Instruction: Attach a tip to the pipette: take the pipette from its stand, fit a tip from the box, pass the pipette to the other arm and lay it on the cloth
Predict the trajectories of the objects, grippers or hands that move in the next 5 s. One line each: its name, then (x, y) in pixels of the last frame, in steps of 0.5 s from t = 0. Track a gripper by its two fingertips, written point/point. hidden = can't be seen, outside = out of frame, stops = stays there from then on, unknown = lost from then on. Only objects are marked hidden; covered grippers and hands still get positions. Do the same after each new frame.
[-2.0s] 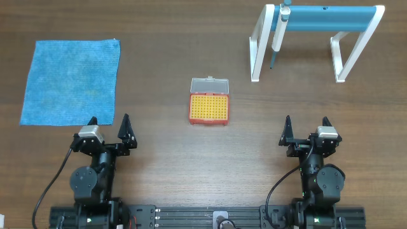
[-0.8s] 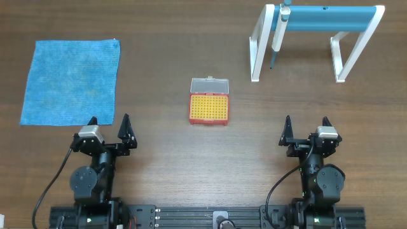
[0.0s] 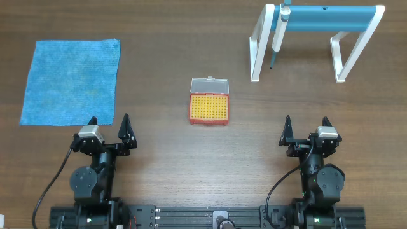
right gripper: (288, 115)/(325, 116) (288, 115)/(325, 116) (288, 115)/(325, 116) (288, 115)/(325, 116) (288, 115)/(325, 116) (288, 115)/(326, 116) (288, 113)/(326, 114) (287, 98)/(325, 98) (277, 60)/(316, 57) (272, 42)/(309, 40) (272, 37)/(309, 36)

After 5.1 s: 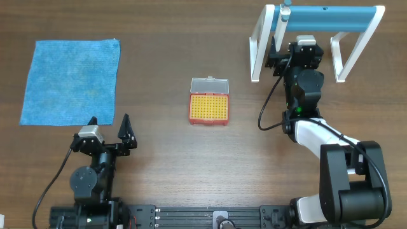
white and blue pipette: (280, 30) (280, 30) (280, 30) (288, 30) (293, 27) (293, 27) (287, 29) (258, 45) (215, 79) (210, 78) (206, 77)
right gripper: (273, 37)/(309, 36) (271, 35)/(307, 34) (270, 33)/(305, 32) (281, 33)/(295, 32) (283, 31)/(295, 31) (283, 32)/(295, 31) (277, 34)/(290, 34) (245, 46)/(261, 48) (203, 83)/(219, 80) (199, 83)/(215, 80) (195, 84)/(211, 81)

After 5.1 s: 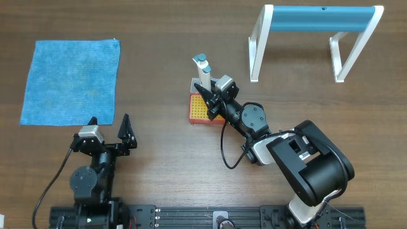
white and blue pipette: (205, 76) (204, 77) (204, 76) (204, 77) (205, 78) (205, 78) (205, 77) (206, 76) (212, 77) (223, 97) (233, 99)
yellow pipette tip: hidden hidden hidden hidden hidden hidden hidden hidden (211, 107) hidden (241, 139)
right gripper: (195, 84)/(211, 81) (194, 84)/(210, 81) (193, 84)/(209, 80) (194, 84)/(210, 81) (195, 85)/(211, 81) (195, 85)/(211, 82) (195, 84)/(211, 81) (196, 81)/(212, 79) (200, 80)/(217, 77) (212, 107)/(229, 100) (221, 111)/(238, 104)

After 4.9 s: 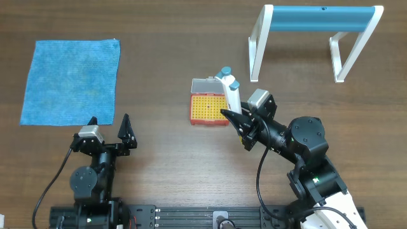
white and blue pipette: (233, 99) (233, 98) (234, 97) (235, 97) (235, 96) (235, 97) (230, 104) (228, 106) (227, 107) (222, 111) (196, 109)
yellow pipette tip: (240, 138) (240, 142) (238, 146) (235, 149) (233, 151) (230, 154) (227, 164) (225, 167) (224, 168) (221, 174) (221, 178)
left gripper: (94, 117)/(127, 114) (94, 117)/(127, 114) (94, 117)/(127, 114) (138, 125)/(149, 123) (153, 128)/(148, 126) (179, 106)/(181, 109) (214, 82)/(221, 88) (227, 82)/(236, 92) (230, 87)/(237, 96) (227, 92)/(231, 96) (199, 90)/(203, 93)
right gripper: (221, 111)/(238, 104) (221, 111)/(239, 104) (221, 111)/(239, 105) (221, 110)/(238, 105) (221, 109)/(238, 105) (220, 110)/(236, 107) (215, 119)/(227, 113) (213, 121)/(225, 114) (212, 122)/(224, 116) (212, 125)/(224, 116) (220, 123)/(229, 114)

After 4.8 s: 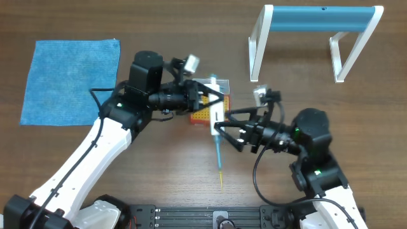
white and blue pipette: (216, 115) (166, 99) (116, 83) (65, 67) (69, 71) (70, 74) (68, 74) stops
yellow pipette tip: (221, 178) hidden hidden hidden hidden hidden hidden (53, 118) stops
left gripper: (220, 94)/(223, 97) (167, 83)/(173, 86) (114, 72)/(122, 74) (62, 61)/(72, 62) (65, 64)/(76, 66) (60, 58)/(75, 60) (42, 40)/(67, 43) (30, 70)/(66, 67) (65, 124)/(100, 118) (89, 136)/(119, 131) (99, 142)/(127, 136)
right gripper: (215, 125)/(225, 113) (228, 118)/(236, 116) (241, 111)/(246, 120) (254, 104)/(257, 123) (256, 97)/(258, 117) (259, 90)/(267, 107) (265, 84)/(290, 91) (276, 105)/(311, 106) (281, 123)/(320, 120) (285, 128)/(321, 127) (283, 141)/(317, 140)

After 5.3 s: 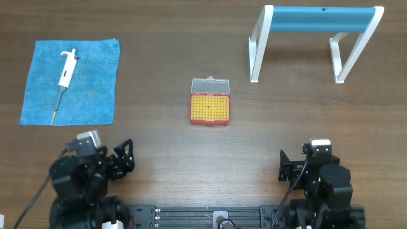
left gripper: (104, 146)/(131, 139) (107, 131)/(140, 132) (100, 115)/(134, 116) stops
right gripper: (282, 150)/(314, 149) (282, 150)/(314, 149) (282, 150)/(314, 149) (282, 150)/(314, 149) (282, 150)/(314, 149) (282, 151)/(315, 150) (286, 130)/(325, 129) (285, 122)/(325, 122) (283, 119)/(321, 118) (280, 116)/(317, 115) (280, 116)/(317, 115)

